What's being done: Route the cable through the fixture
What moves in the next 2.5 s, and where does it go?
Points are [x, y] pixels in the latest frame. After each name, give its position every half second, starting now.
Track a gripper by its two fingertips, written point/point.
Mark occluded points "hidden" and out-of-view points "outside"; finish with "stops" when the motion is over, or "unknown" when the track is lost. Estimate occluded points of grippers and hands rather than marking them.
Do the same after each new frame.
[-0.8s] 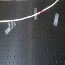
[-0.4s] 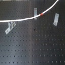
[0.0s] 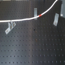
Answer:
white cable with red band: [32, 18] [33, 17] [34, 16] [34, 16] [33, 16] [33, 16]
robot gripper: outside outside [56, 11]/[56, 10] [55, 12]/[56, 11] [53, 13]/[54, 12] [53, 14]/[54, 12]

